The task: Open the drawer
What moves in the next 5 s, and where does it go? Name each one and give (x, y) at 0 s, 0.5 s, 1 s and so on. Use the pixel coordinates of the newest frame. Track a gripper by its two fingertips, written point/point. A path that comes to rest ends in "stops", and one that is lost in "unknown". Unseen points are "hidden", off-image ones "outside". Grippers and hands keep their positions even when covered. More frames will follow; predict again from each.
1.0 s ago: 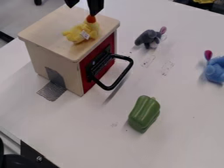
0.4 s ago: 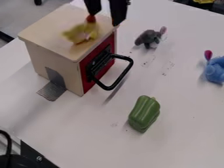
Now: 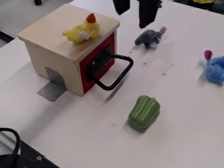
wooden drawer with red front: (79, 51) (79, 51) (79, 51) (79, 51) (81, 51) (84, 53) (94, 58) (100, 59) (108, 61) (116, 64) (130, 71)
green bell pepper: (144, 114) (144, 114) (144, 114) (144, 114) (144, 114) (145, 114) (146, 115) (149, 116) (152, 118) (154, 123) (155, 127)
black robot gripper: (119, 14)/(142, 28) (114, 41)/(134, 56) (113, 59)/(131, 76) (113, 75)/(128, 92) (114, 88)/(123, 97) (119, 90)/(125, 97) (131, 96)/(137, 102) (138, 98)/(144, 104) (147, 101)/(154, 107) (157, 104)/(164, 110) (175, 107)/(184, 121)

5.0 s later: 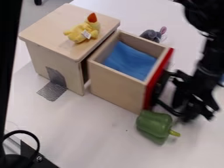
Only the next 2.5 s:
wooden drawer with red front: (130, 71) (136, 72) (129, 69) stops
black robot gripper: (175, 107)/(184, 121) (173, 102)/(193, 120) (165, 91)/(190, 106) (166, 87)/(192, 102) stops

